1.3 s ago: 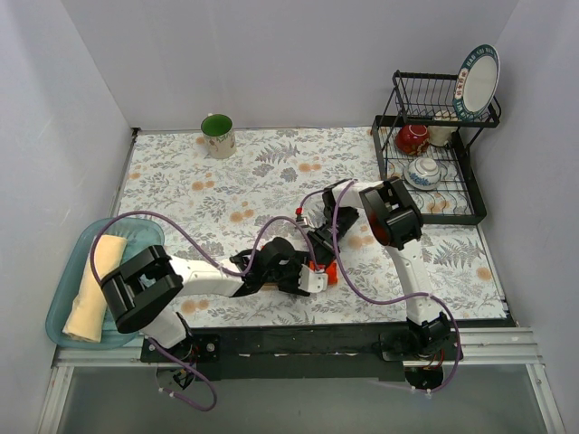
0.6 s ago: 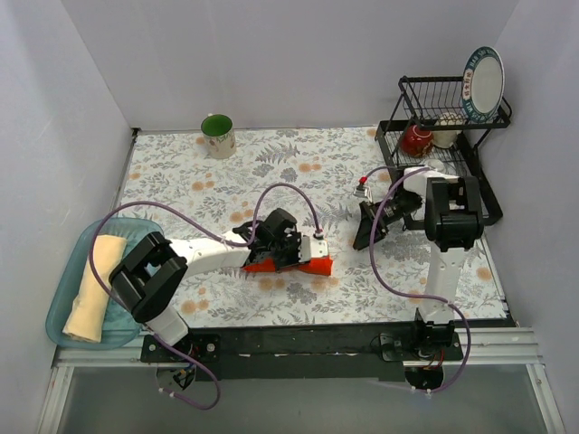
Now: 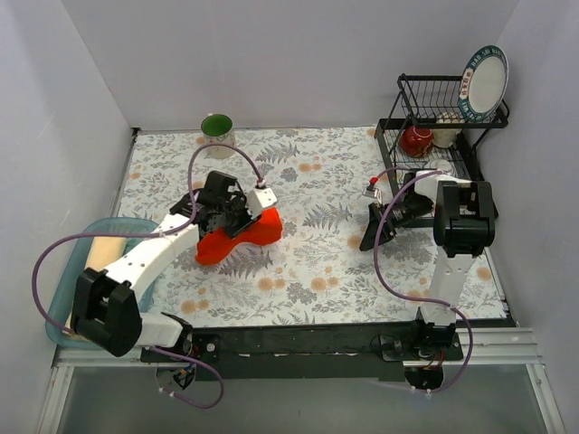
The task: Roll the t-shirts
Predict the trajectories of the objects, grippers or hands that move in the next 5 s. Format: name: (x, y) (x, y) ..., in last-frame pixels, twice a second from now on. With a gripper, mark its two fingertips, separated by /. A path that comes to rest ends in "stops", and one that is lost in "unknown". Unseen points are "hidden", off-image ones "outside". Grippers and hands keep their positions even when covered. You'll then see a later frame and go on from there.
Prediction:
rolled orange t-shirt: (239, 235) (176, 215) (103, 242) (99, 259) (107, 278) (116, 286) (132, 287) (154, 283) (166, 281) (170, 280) (171, 281)
rolled cream t-shirt: (94, 288) (94, 288) (94, 288) (94, 288) (94, 288) (95, 288) (100, 287) (109, 284) (124, 277) (139, 266) (145, 267)
translucent blue bin: (105, 283) (105, 283) (105, 283) (105, 283) (105, 283) (106, 283) (113, 283) (124, 281) (136, 276) (146, 271) (147, 270)
robot's left gripper: (244, 222)/(247, 227) (168, 201)/(174, 205) (106, 230)/(113, 234) (105, 244)/(111, 248) (115, 266)/(120, 271) (122, 277)/(128, 281) (139, 281)/(146, 284) (160, 275)/(167, 277) (156, 272)/(187, 280) (157, 233)/(185, 245) (169, 266)/(175, 268)
robot's right gripper: (359, 249)/(363, 249) (349, 260)/(351, 256) (350, 272)/(352, 266) (355, 276)/(359, 269) (357, 279)/(360, 272) (356, 281)/(359, 275) (351, 287)/(354, 279) (351, 292)/(353, 283) (347, 286)/(349, 278) (339, 270)/(340, 259) (339, 271)/(341, 260)

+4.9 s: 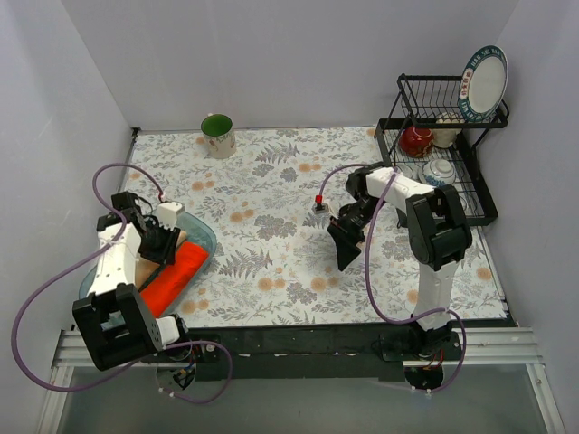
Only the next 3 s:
rolled orange t-shirt: (171, 280) (170, 281) (170, 284) (162, 282) (152, 275) (149, 263) (147, 255)
rolled cream t-shirt: (145, 268) (145, 264) (144, 262) (134, 263) (123, 258) (115, 257) (108, 256)
translucent blue bin: (147, 270) (147, 270) (147, 270) (141, 267) (133, 258) (124, 257) (117, 256)
robot's left gripper: (167, 258)/(174, 262) (163, 260)/(176, 265) (179, 241)/(196, 257) (191, 277)/(199, 284) (177, 262)/(181, 265) (166, 244)/(171, 245) (150, 190)/(183, 194)
robot's right gripper: (339, 269)/(340, 258) (340, 273)/(341, 263) (349, 263)/(352, 249) (354, 271)/(357, 256) (355, 271)/(357, 256) (356, 273)/(358, 258) (358, 246)/(367, 226)

